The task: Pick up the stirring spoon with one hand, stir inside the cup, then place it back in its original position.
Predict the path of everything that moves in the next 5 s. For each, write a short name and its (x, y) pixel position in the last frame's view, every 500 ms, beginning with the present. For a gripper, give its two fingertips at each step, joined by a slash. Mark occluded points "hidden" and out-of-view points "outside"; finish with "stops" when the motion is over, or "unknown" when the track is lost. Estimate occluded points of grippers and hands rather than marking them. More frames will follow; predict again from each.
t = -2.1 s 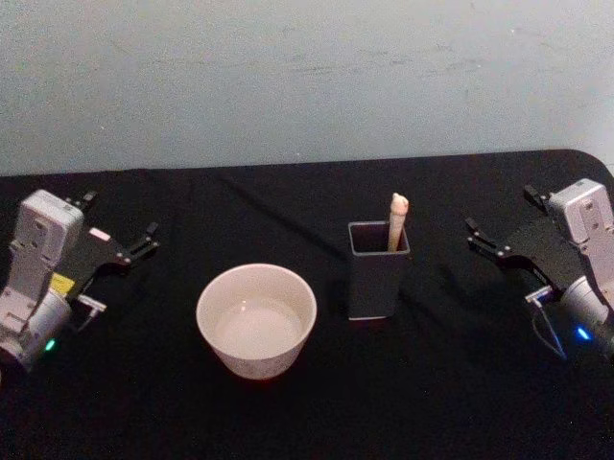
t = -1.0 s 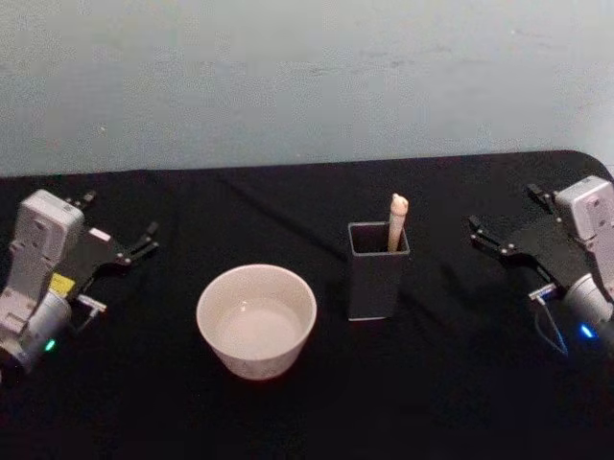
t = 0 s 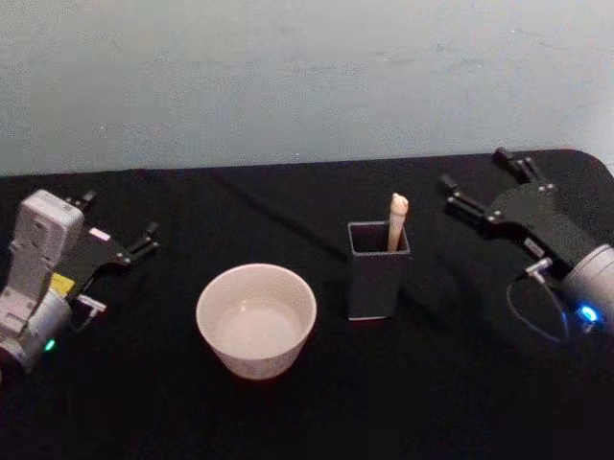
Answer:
metal spoon with cream handle: (391, 250) (391, 250) (391, 250) (391, 250) (391, 250) (391, 250) (391, 250) (393, 249) (395, 248) (400, 234) (405, 216)
robot's right gripper: (446, 183)/(499, 156) (407, 213)/(456, 182) (384, 220)/(432, 189) (377, 218)/(424, 189) (375, 220)/(422, 192) (375, 220)/(422, 192) (380, 215)/(415, 194) (392, 209)/(406, 201) (395, 209)/(405, 203) (396, 202)/(406, 196) (409, 170)/(420, 165)

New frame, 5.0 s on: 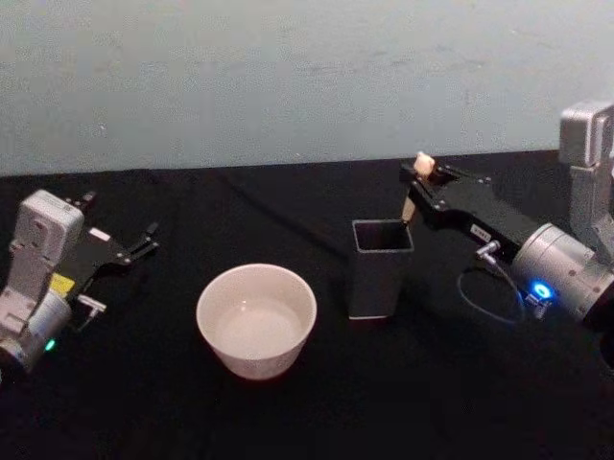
metal spoon with cream handle: (405, 216) (407, 186) (392, 167) (355, 193) (319, 219) (301, 245) (286, 277) (272, 295) (256, 297) (249, 285) (267, 264)
robot's right gripper: (409, 170)/(420, 165) (416, 136)/(427, 131) (404, 115)/(414, 111) (364, 129)/(374, 123) (321, 168)/(331, 161) (300, 196)/(309, 188) (277, 234)/(285, 225) (260, 254)/(269, 244) (241, 262)/(249, 251) (229, 248)/(238, 238) (252, 226)/(261, 216)

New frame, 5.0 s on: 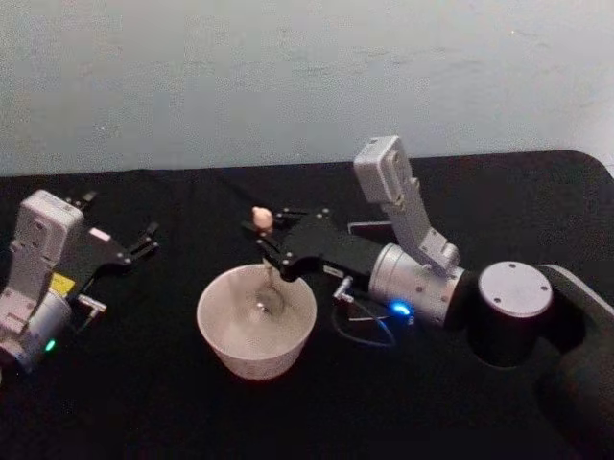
metal spoon with cream handle: (267, 264) (286, 278) (274, 298) (253, 295) (257, 266) (280, 260) (277, 276) (255, 294) (261, 283) (275, 264) (283, 292)
robot's right gripper: (252, 226)/(261, 216) (278, 243)/(286, 233) (264, 266)/(271, 254) (236, 268)/(244, 256) (239, 227)/(247, 217) (272, 217)/(280, 207) (284, 254)/(292, 243) (248, 264)/(255, 252) (234, 242)/(242, 231) (264, 228)/(273, 218) (276, 259)/(283, 248)

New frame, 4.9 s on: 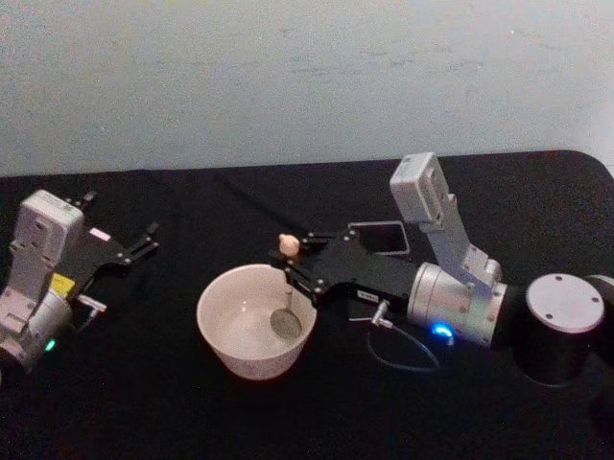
metal spoon with cream handle: (287, 288) (265, 304) (263, 296) (265, 282) (267, 270) (272, 261) (276, 253) (279, 245) (281, 237) (291, 227) (307, 214)
robot's right gripper: (276, 253)/(284, 242) (257, 274)/(264, 262) (230, 265)/(238, 254) (244, 238)/(252, 229) (267, 246)/(275, 236) (273, 248)/(281, 238) (279, 227)/(288, 217) (283, 203)/(291, 194) (287, 201)/(295, 191) (297, 191)/(306, 181) (317, 178)/(326, 170)

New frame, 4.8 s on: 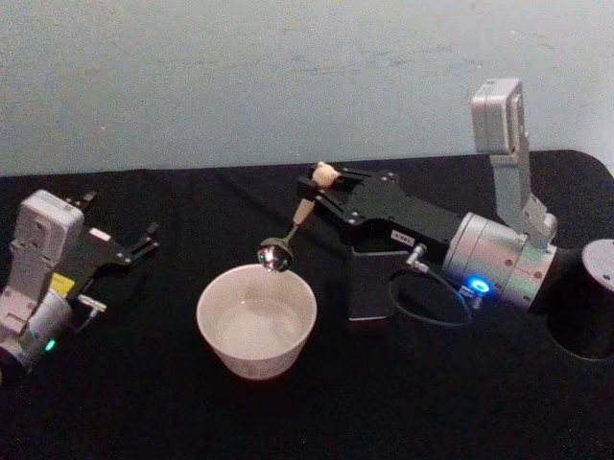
metal spoon with cream handle: (298, 219) (320, 207) (342, 191) (362, 176) (383, 172) (404, 175) (413, 187) (405, 207) (396, 233) (391, 247) (388, 257)
robot's right gripper: (306, 182)/(315, 174) (333, 168)/(342, 160) (357, 152)/(366, 145) (382, 136)/(391, 130) (402, 132)/(411, 126) (425, 137)/(434, 131) (434, 148)/(443, 141) (422, 168)/(431, 161) (405, 196)/(414, 188) (395, 218)/(403, 210) (390, 225)/(399, 217)

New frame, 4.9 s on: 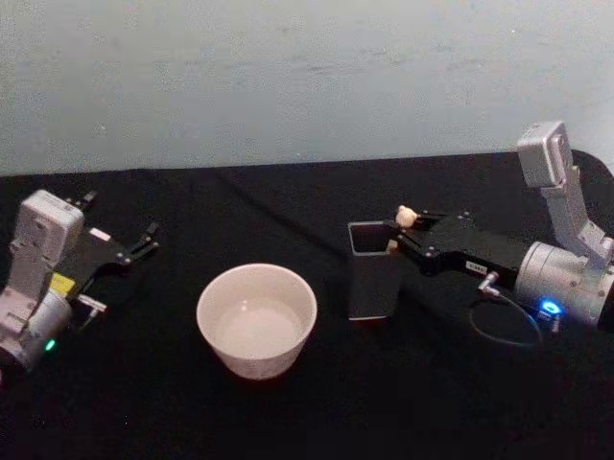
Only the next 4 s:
robot's right gripper: (391, 225)/(399, 217) (391, 223)/(400, 216) (388, 225)/(401, 213) (378, 234)/(409, 204) (381, 218)/(421, 183) (438, 137)/(500, 112) (462, 191)/(523, 169) (462, 230)/(518, 210) (461, 228)/(518, 208)

